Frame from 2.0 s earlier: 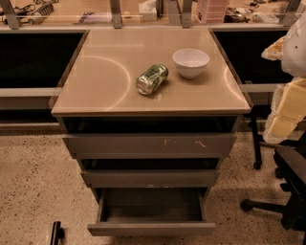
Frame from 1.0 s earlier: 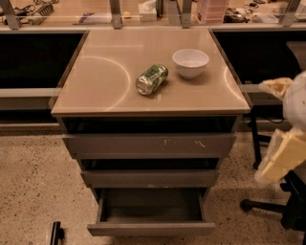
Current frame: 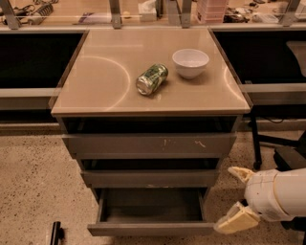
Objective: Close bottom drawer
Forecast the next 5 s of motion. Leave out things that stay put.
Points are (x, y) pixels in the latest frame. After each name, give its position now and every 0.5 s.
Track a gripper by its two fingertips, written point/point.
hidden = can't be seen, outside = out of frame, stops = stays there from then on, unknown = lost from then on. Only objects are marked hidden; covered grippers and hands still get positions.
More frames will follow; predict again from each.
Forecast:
robot gripper with yellow fingers: (229, 169)/(216, 228) (222, 185)/(217, 207) (220, 192)/(219, 200) (220, 202)/(220, 206) (223, 223)/(222, 227) (223, 230)/(223, 233) (219, 228)/(219, 231) (212, 231)/(212, 233) (208, 234)/(208, 237) (205, 228)/(205, 231) (203, 225)/(203, 228)

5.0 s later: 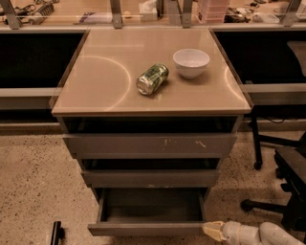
gray drawer: (152, 210) (152, 209) (152, 207) (152, 199) (152, 195) (152, 192) (152, 190) stops
robot gripper with yellow fingers: (203, 225)/(203, 228) (203, 228)/(203, 231) (199, 227)/(199, 230) (197, 217)/(197, 220) (196, 210)/(196, 213) (196, 205)/(196, 208) (196, 201)/(196, 204) (197, 201)/(197, 203) (197, 201)/(197, 203) (199, 210)/(198, 214) (198, 212)/(197, 217)

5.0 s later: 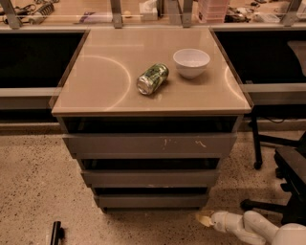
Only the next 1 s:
robot gripper with yellow fingers: (198, 212)/(197, 217) (205, 210)/(194, 222) (211, 207)/(191, 227)

